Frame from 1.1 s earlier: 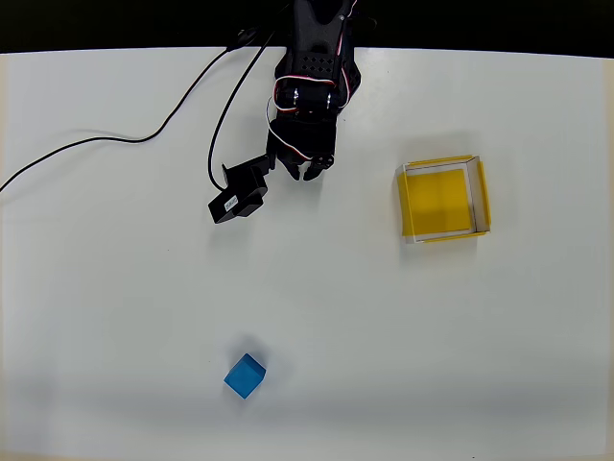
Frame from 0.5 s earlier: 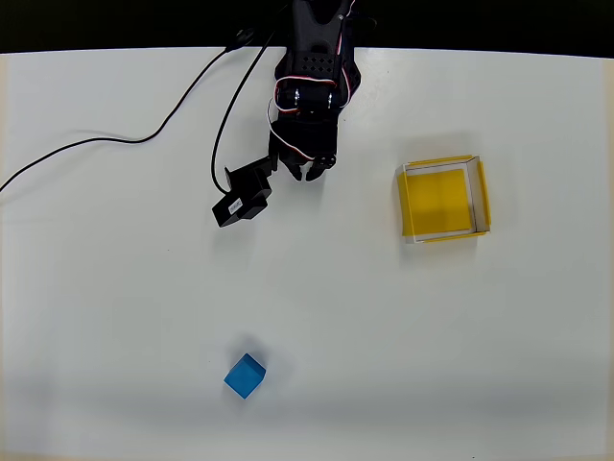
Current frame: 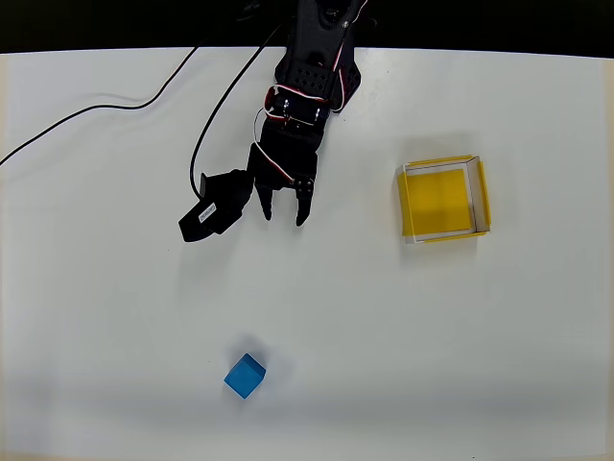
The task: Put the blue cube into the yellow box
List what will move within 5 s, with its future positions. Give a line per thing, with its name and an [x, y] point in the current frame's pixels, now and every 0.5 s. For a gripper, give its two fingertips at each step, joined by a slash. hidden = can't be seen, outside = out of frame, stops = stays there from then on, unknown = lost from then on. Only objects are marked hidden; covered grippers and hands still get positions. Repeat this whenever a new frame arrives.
blue cube: [246, 376] [246, 376] [246, 376] [246, 376] [246, 376] [243, 376] [238, 379] [236, 377] [245, 370] [288, 353] [384, 301]
gripper: [269, 221]/[291, 226] [227, 275]/[262, 290] [194, 320]/[248, 347] [190, 354]/[246, 381] [215, 381]/[273, 401] [222, 386]/[273, 402] [222, 388]/[256, 399] [221, 385]/[246, 392] [224, 377]/[248, 383] [270, 370]/[298, 372] [373, 324]/[403, 317]

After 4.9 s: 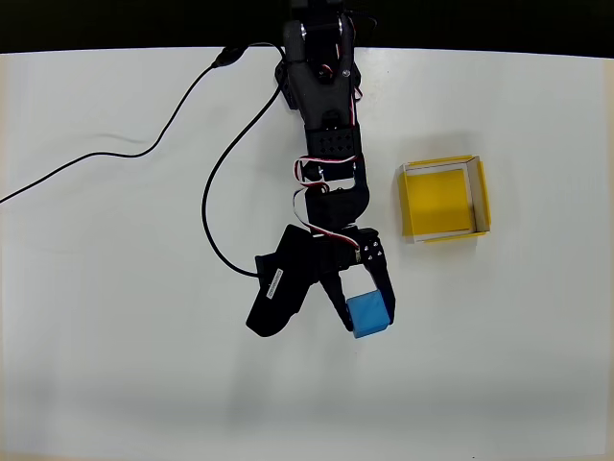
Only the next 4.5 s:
blue cube: [367, 314] [453, 250] [456, 226] [457, 205] [450, 193] [446, 186] stops
gripper: [352, 334]/[382, 329] [445, 275]/[471, 260] [458, 241]/[481, 225] [447, 218]/[469, 203] [451, 225]/[485, 201] [411, 279]/[422, 275] [300, 256]/[300, 256] [298, 212]/[298, 212] [303, 178]/[303, 178] [302, 178]/[302, 178]

